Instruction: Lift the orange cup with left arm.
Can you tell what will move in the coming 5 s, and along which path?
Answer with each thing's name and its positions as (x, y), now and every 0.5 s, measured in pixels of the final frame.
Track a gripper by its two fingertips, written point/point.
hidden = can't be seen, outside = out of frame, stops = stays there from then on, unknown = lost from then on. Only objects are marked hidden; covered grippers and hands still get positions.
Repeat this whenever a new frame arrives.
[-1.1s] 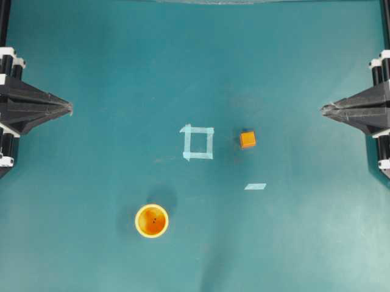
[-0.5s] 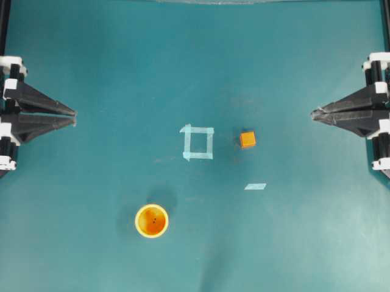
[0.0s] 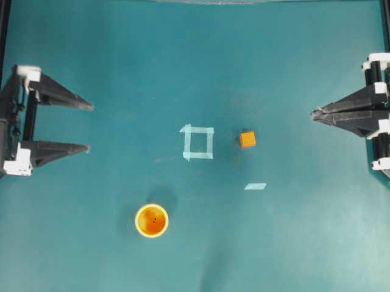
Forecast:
orange cup: (152, 221) (152, 221) (152, 221) (152, 221) (152, 222) (153, 223) (155, 225) (158, 226) (162, 230) (153, 227) (135, 216)
robot's left gripper: (91, 101)/(86, 150) (111, 145)/(101, 190) (129, 178)/(116, 219) (135, 193)/(125, 232) (150, 201)/(139, 240) (159, 207)/(148, 246) (166, 211)/(155, 249) (169, 215)/(158, 246) (178, 217)/(164, 250) (171, 214)/(156, 251) (153, 199)/(137, 240)

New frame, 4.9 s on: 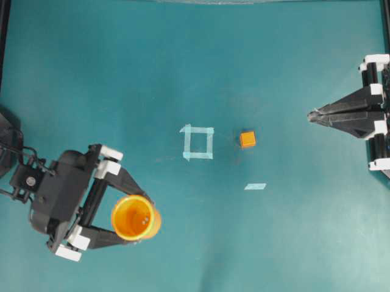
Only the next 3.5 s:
orange cup: (136, 218) (134, 209) (131, 209) stops
robot's left gripper: (155, 204)/(138, 244) (153, 194)/(137, 235) stops

